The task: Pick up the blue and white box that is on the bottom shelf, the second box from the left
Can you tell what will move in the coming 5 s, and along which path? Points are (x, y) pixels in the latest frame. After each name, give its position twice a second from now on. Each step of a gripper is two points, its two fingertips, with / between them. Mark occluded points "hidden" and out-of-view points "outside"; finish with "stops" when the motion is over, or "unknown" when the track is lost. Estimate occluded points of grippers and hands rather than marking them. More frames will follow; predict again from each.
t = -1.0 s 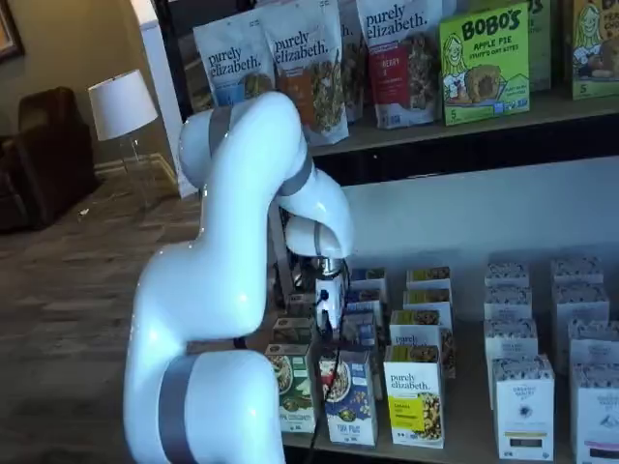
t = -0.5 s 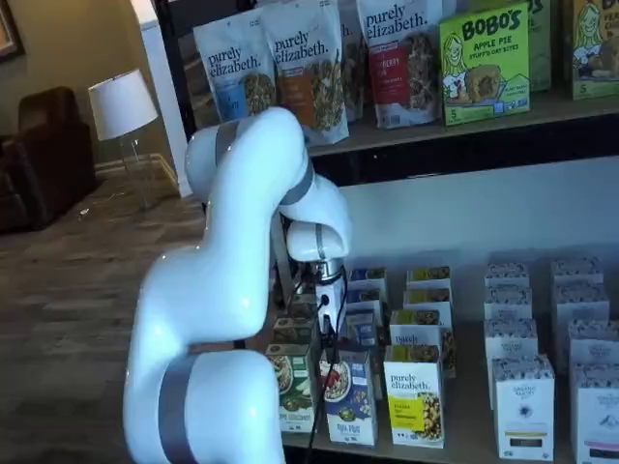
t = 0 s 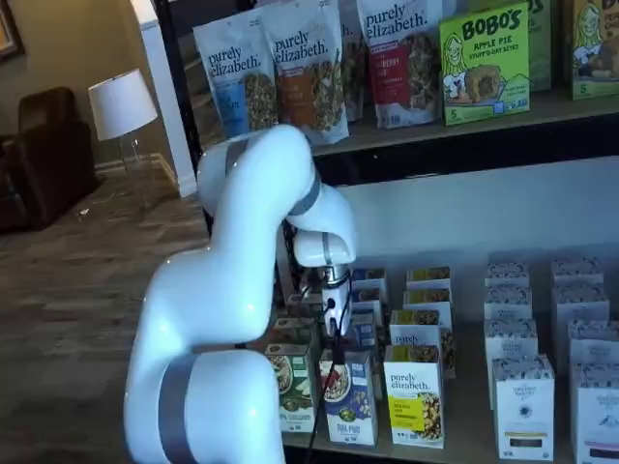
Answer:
blue and white cereal box: (349, 397) (349, 397) (349, 397) (349, 397) (349, 398) (349, 399) (349, 400) (345, 401) (340, 402) (332, 397) (325, 391)
gripper: (340, 360)/(347, 336) (344, 362)/(351, 338) (345, 368)/(351, 344) (343, 379)/(351, 356) (344, 386)/(351, 362) (346, 386)/(352, 368) (348, 385)/(352, 371) (347, 384)/(351, 369) (338, 385)/(343, 370) (328, 380)/(333, 364) (320, 370)/(325, 354)

